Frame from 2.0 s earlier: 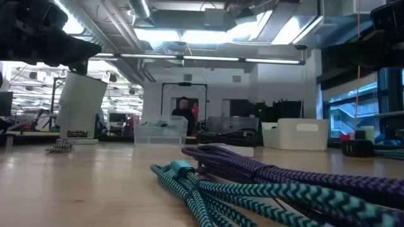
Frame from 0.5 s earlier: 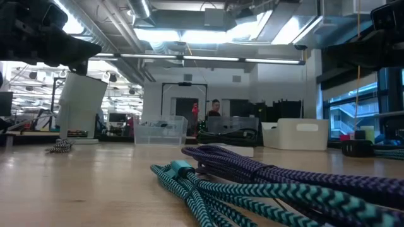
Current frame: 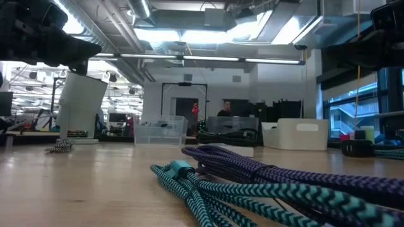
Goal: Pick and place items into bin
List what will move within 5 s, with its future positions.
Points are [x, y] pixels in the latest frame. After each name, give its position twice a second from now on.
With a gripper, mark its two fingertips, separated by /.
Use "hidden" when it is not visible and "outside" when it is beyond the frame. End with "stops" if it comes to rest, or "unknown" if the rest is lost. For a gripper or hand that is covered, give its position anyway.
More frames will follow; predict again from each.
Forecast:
teal braided cable bundle: [388, 153] [388, 153] [388, 153] [388, 153] [388, 153] [388, 153] [388, 153] [388, 153] [383, 151] [376, 144] [343, 106]
robot's right gripper: [327, 50]/[325, 51] [327, 50]/[325, 51] [325, 51]/[323, 52] [315, 12]/[315, 12] [323, 48]/[323, 48] [356, 71]/[356, 71] [356, 111]/[362, 111] [353, 144]/[364, 144] [356, 159]/[368, 158] [356, 151]/[359, 151] [331, 101]/[334, 101]

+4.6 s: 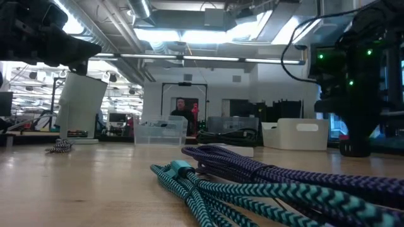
teal braided cable bundle: [375, 143] [336, 97] [305, 83] [294, 111] [295, 126] [295, 128] hidden hidden hidden hidden hidden
robot's right gripper: [357, 146]/[360, 145] [320, 88]/[323, 89] [283, 82]/[284, 83] [278, 115]/[279, 116] [280, 130]/[282, 130] [280, 130]/[283, 130] [279, 130]/[284, 130] [280, 128]/[286, 129] [279, 115]/[285, 115] [285, 91]/[291, 92] [299, 75]/[303, 77]

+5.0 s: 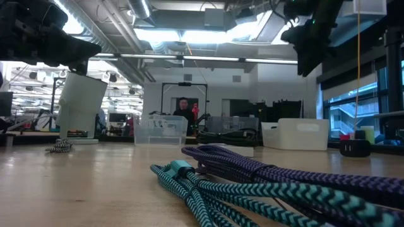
purple braided cable bundle: [290, 178] [290, 178] [290, 178] [290, 178] [290, 178] [294, 178] [300, 156] [307, 104] [319, 61] [322, 49] [304, 48]
robot's right gripper: [299, 75]/[303, 77] [297, 57]/[297, 57] outside outside [221, 63]/[230, 71] [221, 176]/[253, 173] [260, 185]/[262, 184] [289, 86]/[290, 86] [309, 80]/[309, 80] [291, 51]/[292, 52] [280, 58]/[281, 59]

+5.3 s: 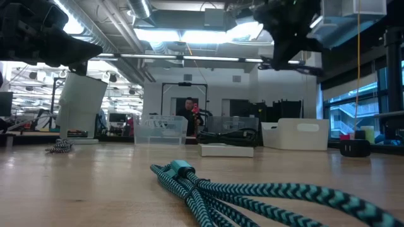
purple braided cable bundle: [291, 67] [285, 88] [289, 115] hidden hidden hidden hidden hidden hidden hidden hidden
robot's left gripper: [102, 51]/[102, 51] [107, 53]/[107, 53] [109, 55]/[109, 55] [110, 56]/[110, 56] [110, 56]/[110, 56] [110, 56]/[110, 56] [110, 46]/[110, 45] [108, 48]/[108, 48] [134, 56]/[134, 56] [120, 59]/[120, 59] [3, 60]/[5, 60]
robot's right gripper: [274, 70]/[275, 70] [272, 87]/[272, 87] [278, 125]/[279, 125] [282, 130]/[285, 131] [281, 116]/[284, 117] [282, 82]/[282, 82] [304, 84]/[304, 84] [325, 107]/[325, 108] [334, 107]/[334, 107] [342, 97]/[342, 97] [342, 97]/[342, 97]

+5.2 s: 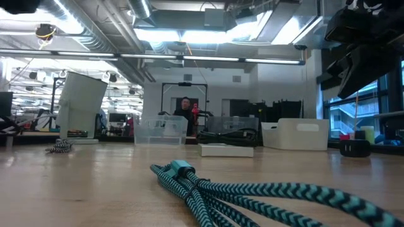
small white charger: hidden hidden hidden hidden hidden hidden hidden hidden hidden [78, 90] [135, 90]
robot's left gripper: outside outside outside outside outside outside outside outside outside [80, 90]/[95, 87] [160, 91]/[169, 88]
robot's right gripper: [342, 97]/[342, 97] [341, 97]/[341, 97] [339, 95]/[339, 95] [339, 95]/[339, 95] [339, 95]/[339, 95] [339, 95]/[339, 95] [339, 95]/[339, 95] [339, 95]/[339, 95] [337, 93]/[337, 93] [331, 86]/[331, 87] [328, 86]/[328, 86]

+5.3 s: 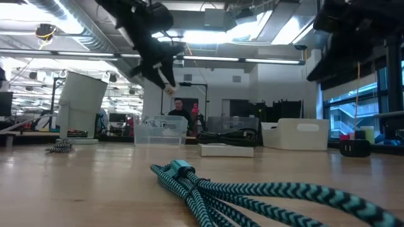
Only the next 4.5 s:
small white charger: [170, 90] [167, 106] [164, 125] [164, 134] [164, 136] stops
robot's left gripper: [167, 89]/[174, 86] [164, 104]/[167, 105] [162, 124]/[164, 125] [162, 123]/[164, 126] [162, 101]/[167, 103] [173, 72]/[180, 70] [180, 71]/[180, 71] [176, 69]/[176, 69] [153, 63]/[153, 63] [132, 49]/[132, 49]
robot's right gripper: [308, 79]/[308, 79] [294, 81]/[294, 81] [292, 84]/[292, 84] [291, 84]/[291, 84] [292, 85]/[292, 85] [292, 85]/[292, 85] [292, 85]/[292, 85] [291, 84]/[291, 85] [283, 71]/[284, 72] [318, 60]/[318, 60]

